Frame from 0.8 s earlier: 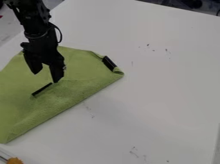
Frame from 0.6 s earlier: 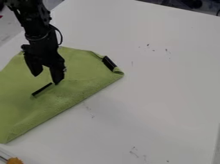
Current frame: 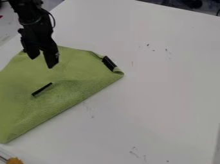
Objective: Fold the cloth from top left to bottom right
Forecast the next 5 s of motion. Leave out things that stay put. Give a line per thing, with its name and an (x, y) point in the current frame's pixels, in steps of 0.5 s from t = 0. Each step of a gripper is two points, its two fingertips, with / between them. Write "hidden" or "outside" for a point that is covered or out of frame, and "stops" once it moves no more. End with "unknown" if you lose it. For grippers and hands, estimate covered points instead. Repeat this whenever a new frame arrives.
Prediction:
green cloth: (47, 85) (47, 85) (47, 85) (47, 85) (47, 85) (47, 85) (47, 85) (47, 86) (49, 88) (50, 91) (51, 92)
black robot gripper: (33, 59)/(50, 67) (26, 44)/(41, 51) (24, 43)/(37, 50) (23, 45)/(36, 51) (26, 47)/(37, 52) (31, 50)/(38, 53) (34, 51)/(37, 53) (37, 54)/(40, 56) (43, 58)/(46, 60) (51, 67)/(54, 69) (59, 76)/(62, 77)

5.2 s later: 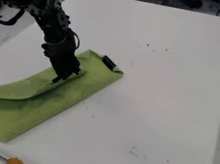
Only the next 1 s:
black robot gripper: (62, 77)/(65, 79) (57, 85)/(72, 90) (58, 84)/(81, 91)

